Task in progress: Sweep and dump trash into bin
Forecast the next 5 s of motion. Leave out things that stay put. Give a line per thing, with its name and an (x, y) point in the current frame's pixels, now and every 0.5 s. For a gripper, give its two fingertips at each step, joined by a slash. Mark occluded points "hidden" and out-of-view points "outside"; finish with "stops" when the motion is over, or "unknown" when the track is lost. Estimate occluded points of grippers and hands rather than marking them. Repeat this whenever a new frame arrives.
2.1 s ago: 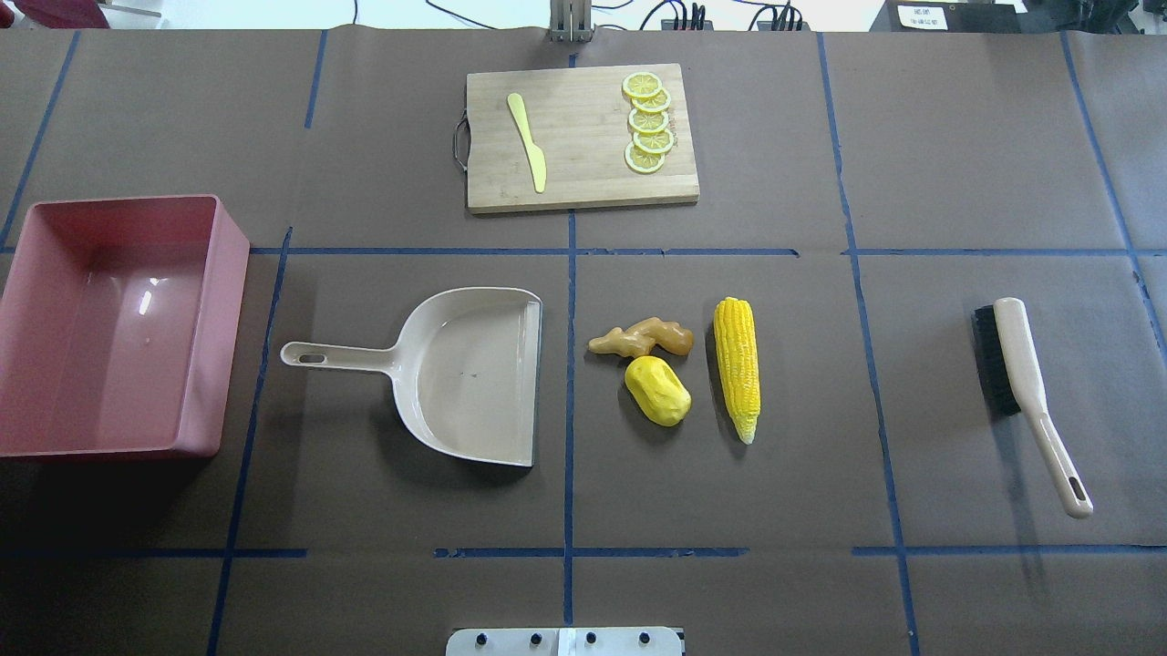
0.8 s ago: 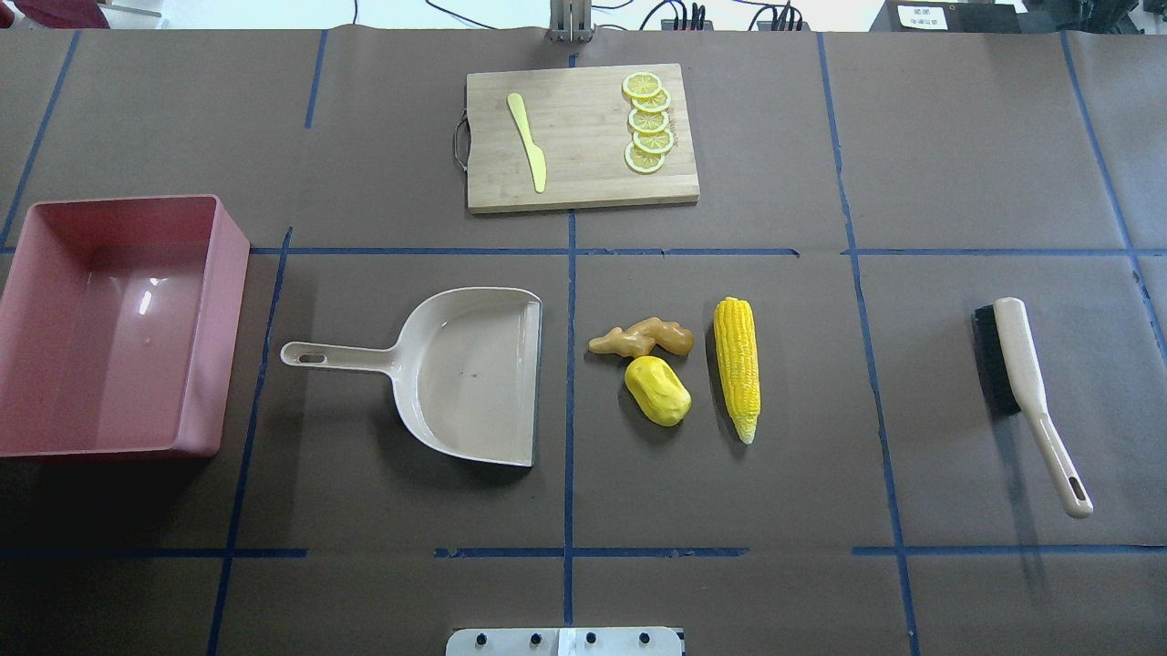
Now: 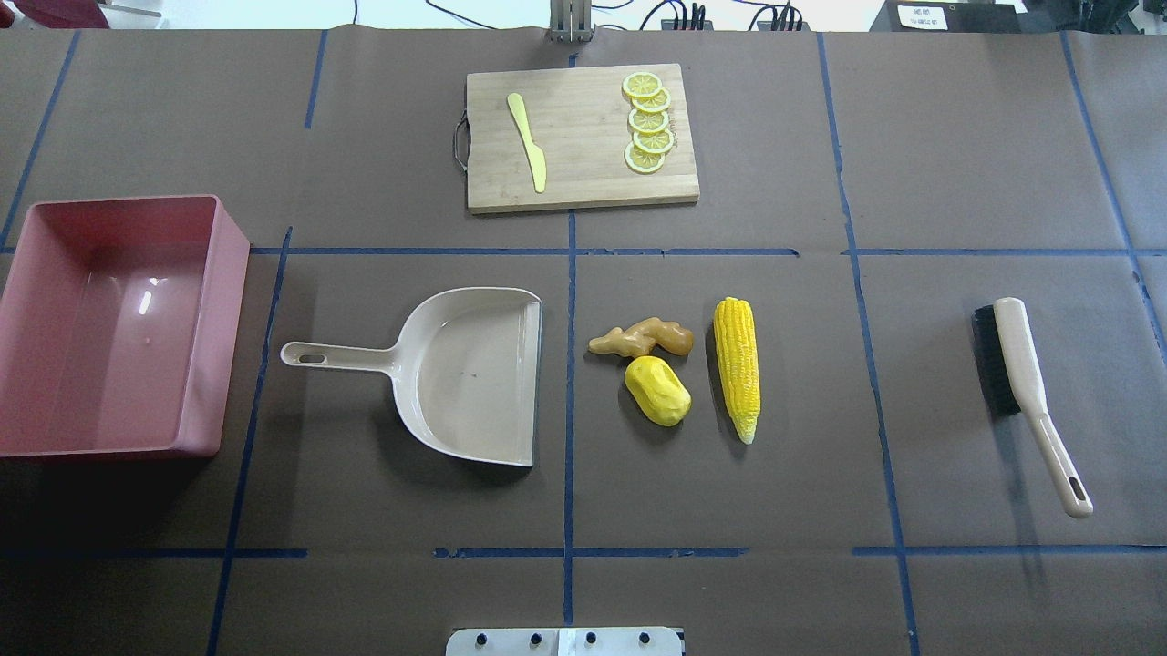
robot's left gripper: outside outside outside (22, 215)/(68, 260) (133, 236)/(164, 290) (236, 265)/(257, 325) (313, 287)/(320, 356) (331, 292)/(333, 363) (354, 315)/(351, 384) (364, 331)/(359, 398) (361, 340)/(354, 403)

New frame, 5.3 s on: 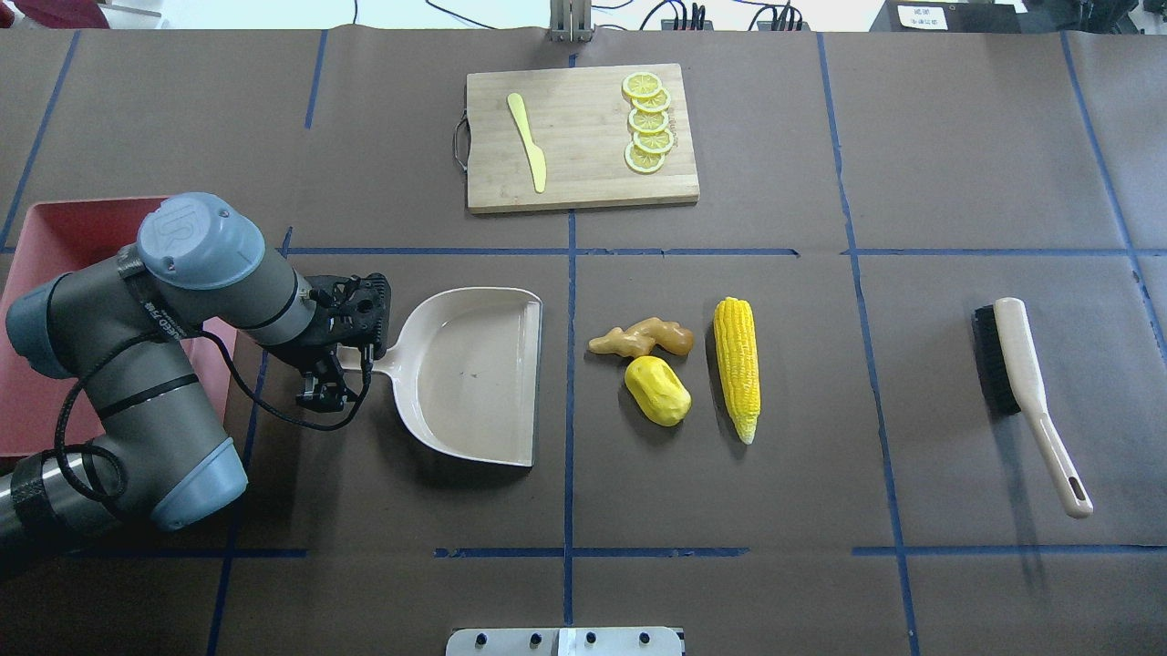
beige dustpan: (441, 372) (440, 368) (441, 365) (442, 362) (443, 359) (441, 355) (439, 352) (438, 350) (438, 350) (445, 339) (449, 333)
robot's left gripper: (357, 346)/(351, 401) (353, 363)/(350, 390) (355, 363)/(353, 386) (355, 358)/(353, 381) (352, 358)/(351, 381) (349, 354)/(347, 377) (348, 351)/(347, 374) (349, 351)/(347, 373) (348, 350)/(346, 373) (353, 340)/(352, 363) (348, 315)/(348, 339)
robot's right gripper: outside outside outside (1141, 255)/outside (1068, 312)/(1141, 323) (1039, 378)/(1114, 390) (993, 434)/(1068, 440) (998, 454)/(1073, 460) (1020, 464)/(1060, 467) (1028, 466)/(1049, 468) (1009, 455)/(1030, 457)

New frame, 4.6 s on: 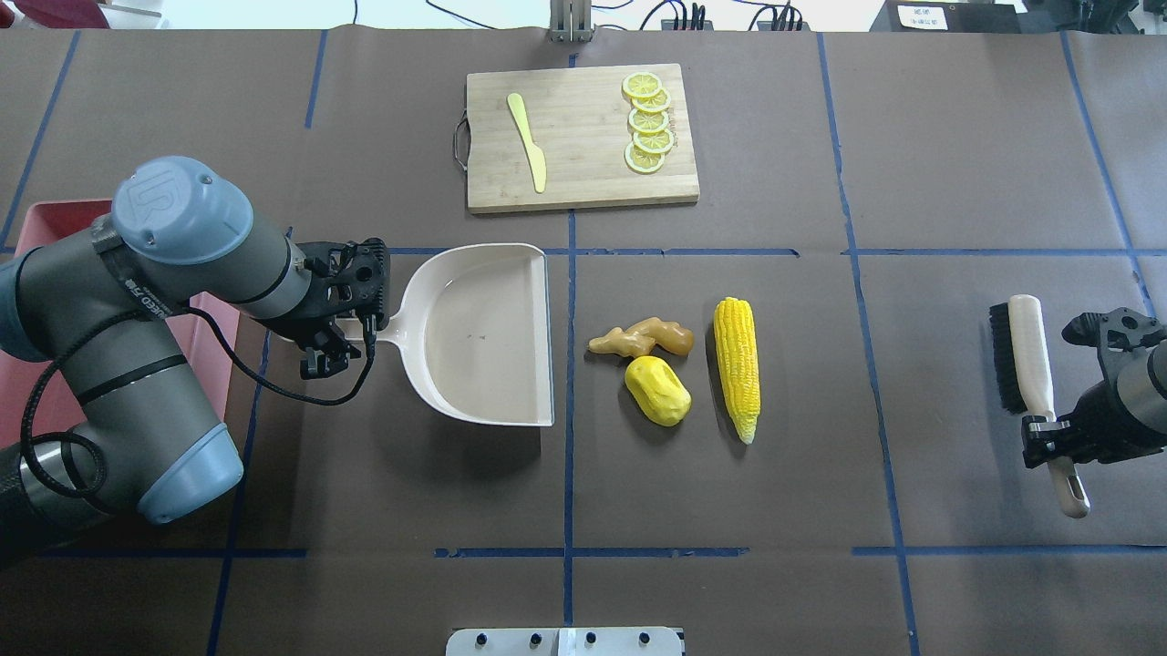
beige dustpan: (449, 333) (449, 332) (459, 351) (470, 365) (476, 372) (476, 372) (476, 371) (480, 368) stops
beige hand brush with black bristles: (1034, 392) (1012, 380) (983, 371) (950, 362) (903, 370) (853, 375) (824, 382) (818, 387) (813, 392) (799, 398) (765, 394)
robot's left gripper: (355, 332)/(354, 355) (349, 316)/(349, 340) (373, 351)/(372, 374) (380, 365)/(378, 388) (382, 365)/(381, 388) (382, 364)/(381, 387) (381, 364)/(379, 387) (386, 362)/(385, 385) stops
robot's right gripper: (1023, 464)/(1045, 465) (1002, 453)/(1023, 455) (980, 447)/(1001, 449) (954, 437)/(974, 439) (896, 448)/(918, 448) (850, 452)/(871, 451) (824, 459)/(846, 456) (818, 464)/(840, 461) (817, 465)/(839, 462) (806, 476)/(828, 473) (771, 467)/(792, 464)

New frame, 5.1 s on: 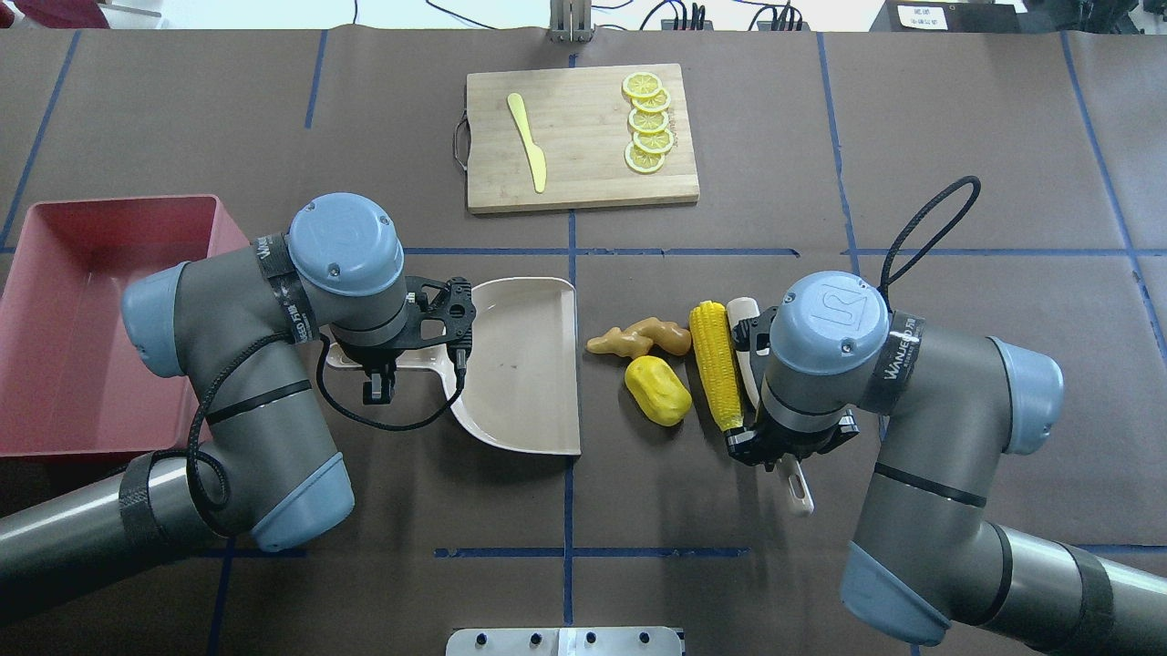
beige hand brush with black bristles: (760, 394) (715, 408) (669, 407) (625, 408) (588, 408) (563, 408) (546, 406) (553, 389) (561, 372) (567, 363) (577, 341)
yellow corn cob: (717, 370) (673, 378) (631, 382) (594, 386) (566, 381) (545, 377) (529, 373) (533, 371) (537, 368) (542, 364) (545, 360)
ginger root: (640, 339) (598, 345) (556, 348) (526, 343) (511, 346) (497, 352) (487, 353) (484, 347) (482, 342) stops
yellow lumpy potato: (656, 390) (638, 397) (599, 408) (561, 411) (530, 416) (513, 420) (505, 417) (508, 416) (510, 414) stops
robot's right gripper: (766, 468)/(787, 464) (722, 483)/(743, 480) (674, 483)/(695, 479) (632, 482)/(653, 478) (594, 477)/(615, 474) (574, 479)/(596, 476) (556, 477)/(578, 475) (557, 471)/(579, 469) (563, 448)/(585, 447) (567, 439)/(589, 438) (567, 421)/(590, 420)

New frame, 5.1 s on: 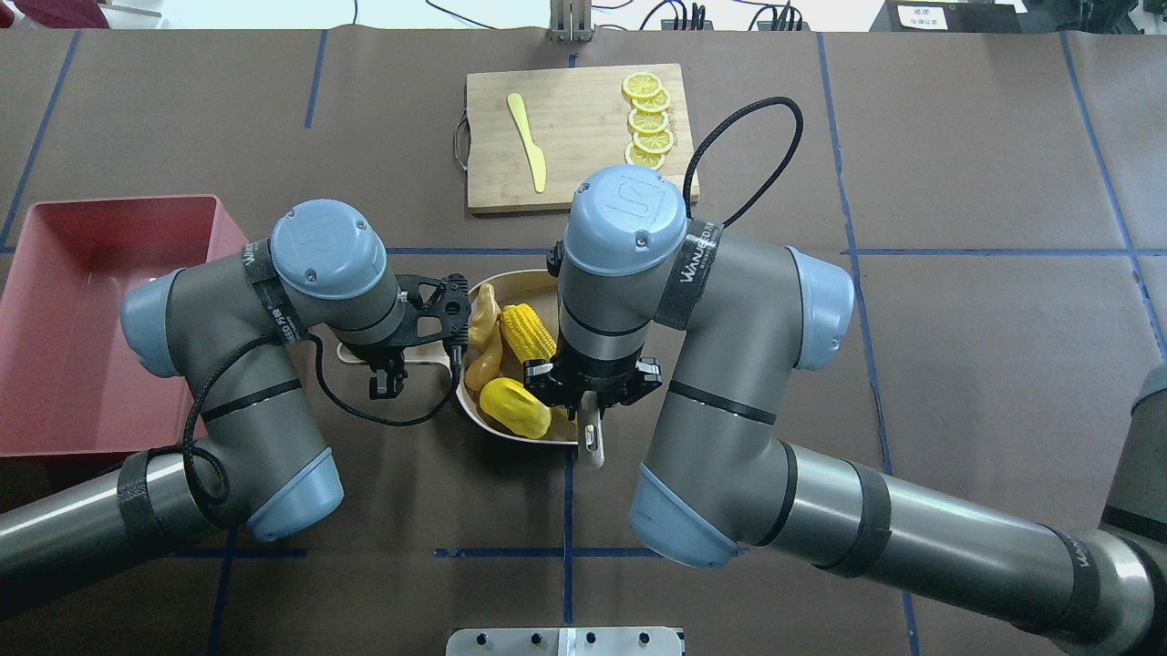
beige dustpan: (494, 355) (497, 347) (501, 339) (496, 322) (443, 280) (366, 252) (253, 241) (124, 239) (11, 238) (9, 244) (7, 248)
beige hand brush with black bristles: (578, 339) (632, 314) (686, 288) (752, 269) (859, 283) (943, 304) (979, 309) (989, 306) (998, 302) (1005, 299) (1014, 297)
yellow corn cob: (545, 359) (551, 352) (557, 346) (554, 331) (503, 287) (434, 259) (323, 249) (191, 247) (72, 249) (35, 268) (3, 289)
ginger root: (483, 335) (487, 329) (491, 322) (486, 308) (431, 268) (354, 237) (243, 223) (114, 219) (2, 215) hidden hidden
yellow lumpy potato: (516, 408) (521, 400) (526, 391) (523, 375) (471, 336) (398, 312) (284, 303) (147, 302) (29, 301) hidden hidden
robot's left gripper: (402, 354)/(401, 376) (410, 364)/(409, 386) (424, 363)/(423, 385) (409, 336)/(409, 358) (356, 291)/(357, 314) (278, 268)/(279, 293) (133, 268)/(131, 295) outside outside outside outside
robot's right gripper: (570, 417)/(593, 417) (605, 386)/(628, 386) (633, 365)/(656, 367) (730, 357)/(755, 358) (871, 388)/(898, 385) (972, 408)/(997, 403) (989, 408)/(1014, 403) (1007, 401)/(1032, 395) (1009, 397)/(1034, 391) (1012, 394)/(1038, 388) (1025, 392)/(1051, 386)

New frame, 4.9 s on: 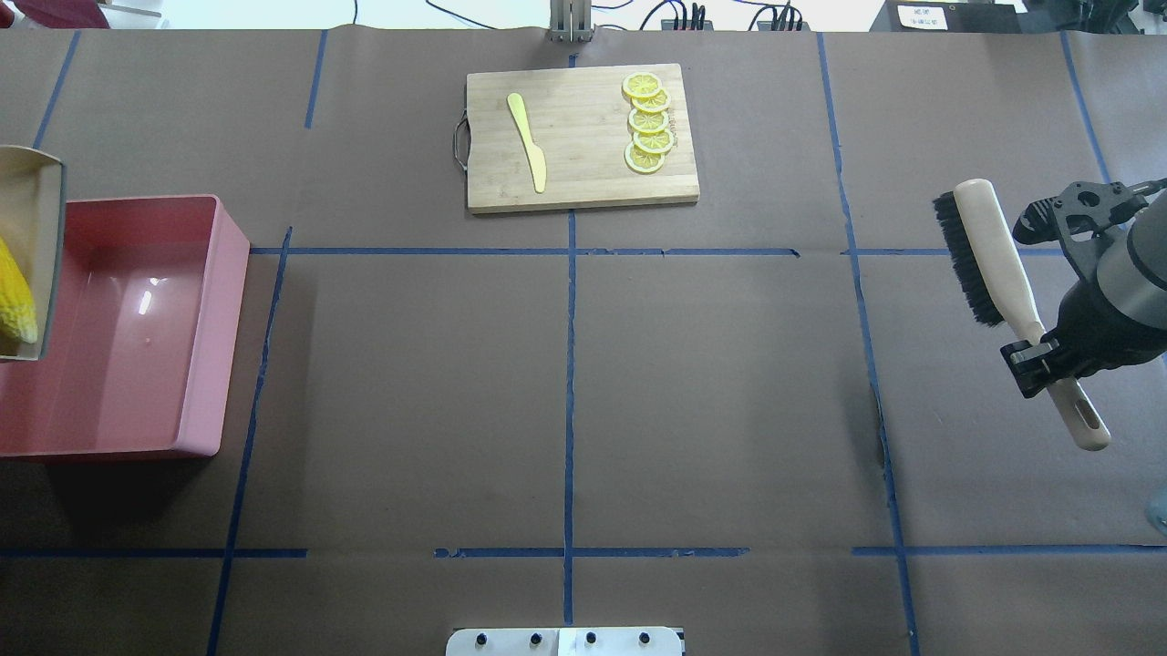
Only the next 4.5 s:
beige hand brush with black bristles: (1010, 297) (1034, 306) (1054, 327) (1061, 334) (1060, 337) (1065, 340) (1064, 346) (1061, 355) (1058, 363) (1059, 370)
yellow corn cob: (4, 284) (3, 296) (7, 285) (120, 291) (185, 297) stops
ginger root: hidden hidden hidden (77, 301) (91, 283) stops
yellow lumpy potato: hidden hidden hidden (67, 350) (137, 392) (140, 417) stops
robot's right gripper: (1021, 392)/(1046, 386) (1048, 395)/(1073, 389) (1068, 421)/(1094, 415) (1072, 426)/(1096, 421) (1071, 427)/(1094, 422) (1072, 429)/(1096, 424) (1075, 432)/(1097, 428) (1064, 432)/(1085, 430) (1056, 443)/(1077, 442) (1060, 448)/(1080, 447)

